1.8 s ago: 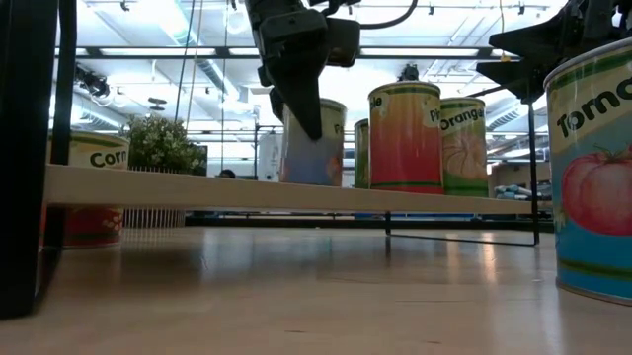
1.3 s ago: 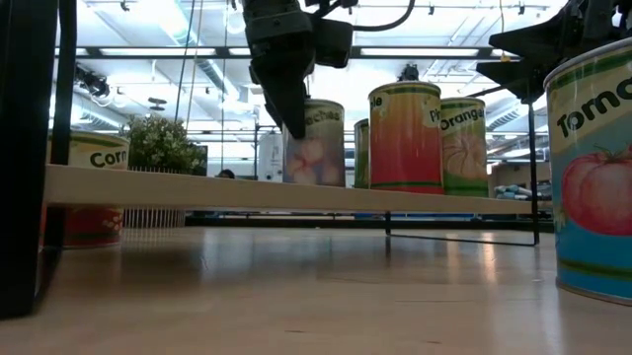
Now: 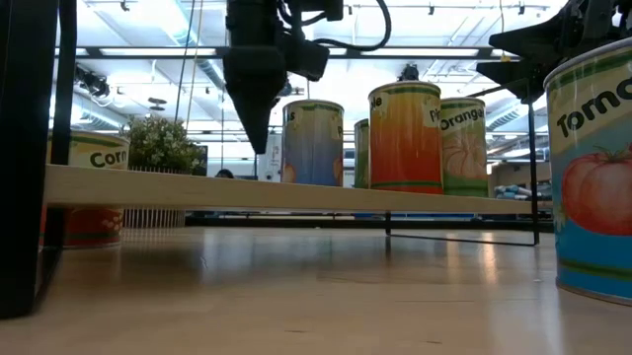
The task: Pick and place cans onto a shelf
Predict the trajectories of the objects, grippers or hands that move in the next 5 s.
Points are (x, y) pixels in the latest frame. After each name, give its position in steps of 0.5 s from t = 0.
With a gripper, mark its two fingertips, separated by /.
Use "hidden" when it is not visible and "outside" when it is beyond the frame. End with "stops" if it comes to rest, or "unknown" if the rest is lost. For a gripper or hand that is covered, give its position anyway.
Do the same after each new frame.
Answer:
blue peaches can: (312, 146) (324, 146) (336, 146) (341, 146) (341, 146) (342, 145) (348, 147) stops
wooden shelf with black metal frame: (281, 189) (281, 189) (281, 189) (281, 189) (282, 189) (284, 189) (296, 189) (304, 190) stops
robot's left gripper: (260, 149)/(261, 154) (285, 137)/(295, 152) (296, 143)/(308, 151) (231, 125)/(244, 119) (159, 90)/(175, 84) (73, 148)/(93, 129) (95, 160)/(111, 146) (76, 133)/(86, 118) (50, 157)/(41, 150) (0, 159)/outside (12, 199)/(17, 187)

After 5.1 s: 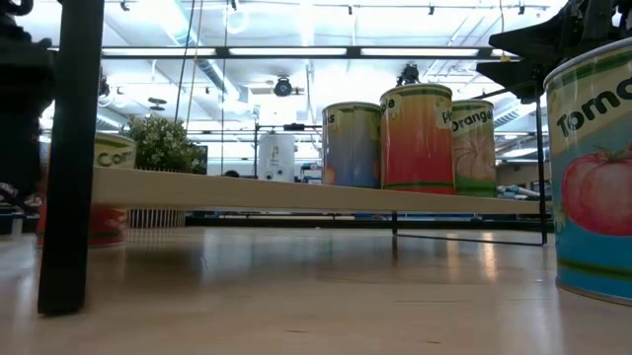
red corn can: (88, 190) (117, 191) (146, 192) (175, 193) (184, 193) (188, 193) stops
robot's left gripper: (31, 193)/(41, 179) (98, 173)/(115, 163) (98, 183)/(119, 165) (121, 192)/(141, 167) (151, 158)/(171, 129) (168, 148)/(185, 127) (195, 127)/(208, 104) (185, 127)/(200, 102) (154, 151)/(160, 139) (173, 168)/(183, 166) (199, 170)/(218, 165)

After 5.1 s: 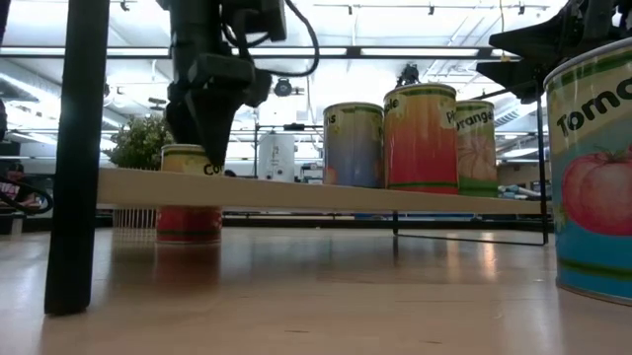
red corn can: (191, 194) (188, 193) (194, 178) (237, 133) (269, 134) (268, 137) (267, 139) (270, 137) (273, 134) (273, 134) (287, 134)
robot's left gripper: (198, 173)/(218, 166) (186, 177)/(202, 168) (188, 167)/(201, 154) (247, 103)/(265, 76) (265, 128)/(281, 102) (262, 131)/(276, 106) (264, 132)/(279, 110) (286, 122)/(301, 87) (281, 99)/(292, 55) (248, 90)/(240, 68) (247, 115)/(242, 92)

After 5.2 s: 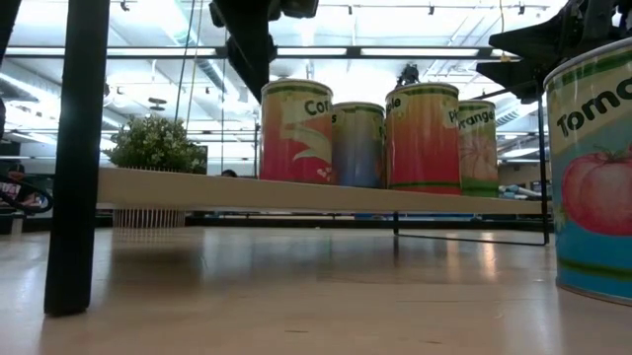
robot's left gripper: (263, 105)/(263, 80) (253, 92)/(244, 66) (286, 60)/(295, 60) (301, 37)/(290, 29) outside (278, 11)/outside (265, 24)/(255, 2) (259, 22)/outside (259, 35)/(247, 2) (258, 40)/(252, 9) (258, 41)/(252, 10)
robot's right gripper: (484, 43)/(474, 67) (484, 43)/(474, 67) (484, 43)/(474, 67) (484, 42)/(474, 67) (484, 42)/(474, 67) outside/(466, 31) (458, 17)/(447, 52) (561, 39)/(554, 74) outside outside outside

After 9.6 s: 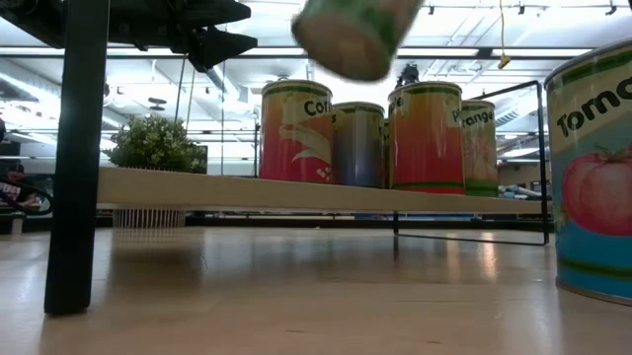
red corn can: (296, 133) (296, 133) (296, 133) (296, 133) (296, 133) (296, 133) (295, 133) (271, 130) (265, 129) (233, 118) (212, 110)
green oranges can: (367, 8) (376, 84) (376, 97) (372, 110) (368, 123) stops
robot's left gripper: (258, 43)/(251, 13) (258, 44)/(251, 13) (258, 44)/(251, 14) (258, 45)/(251, 14) (258, 45)/(251, 15) (257, 48)/(253, 19) (236, 59)/(232, 32) (218, 39)/(203, 4) stops
robot's right gripper: outside/(350, 22) (378, 79)/(354, 102) (380, 98)/(361, 118) (380, 96)/(360, 115) (333, 49)/(331, 62) (298, 78)/(308, 83) (293, 97)/(302, 99) (239, 78)/(253, 90) (281, 76)/(293, 70) (267, 104)/(279, 109) (282, 16)/(285, 45)

